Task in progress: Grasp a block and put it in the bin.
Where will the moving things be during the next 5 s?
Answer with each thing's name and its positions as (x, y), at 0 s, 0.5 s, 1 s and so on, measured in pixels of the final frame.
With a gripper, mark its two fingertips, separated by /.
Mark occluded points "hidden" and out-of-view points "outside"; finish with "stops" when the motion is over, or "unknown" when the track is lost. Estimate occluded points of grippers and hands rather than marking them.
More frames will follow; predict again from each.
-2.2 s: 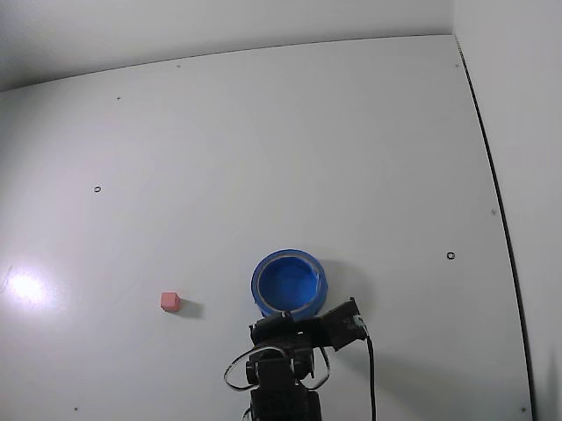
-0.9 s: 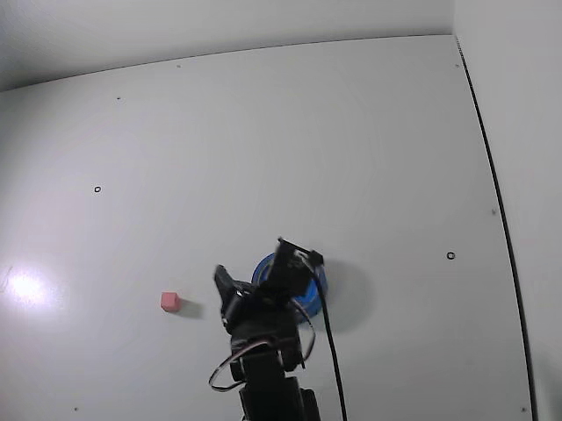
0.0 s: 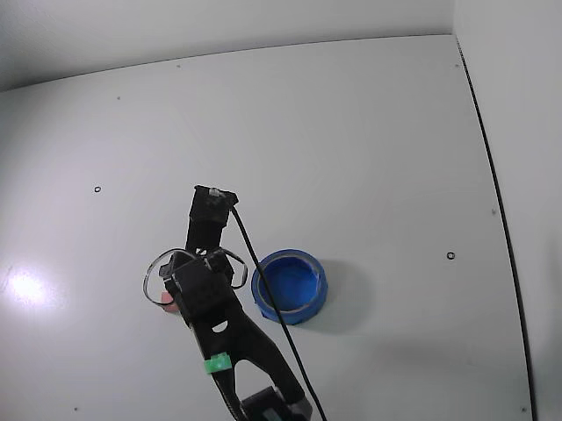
gripper: (207, 279)/(171, 259) (179, 283)/(142, 268) (162, 270)/(125, 256) (182, 295)/(147, 282) (182, 295)/(147, 282) (182, 295)/(172, 292) (190, 265)/(181, 259) (303, 264)/(296, 255) (293, 287)/(284, 277) (289, 270)/(282, 262) (288, 232)/(288, 227)

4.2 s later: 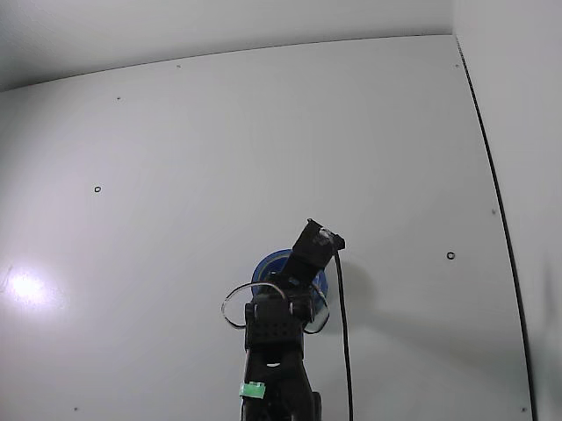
gripper: (293, 287)/(277, 269) (283, 251)/(282, 250) (305, 249)/(306, 244) (309, 299)/(309, 299) (296, 299)/(296, 299) stops

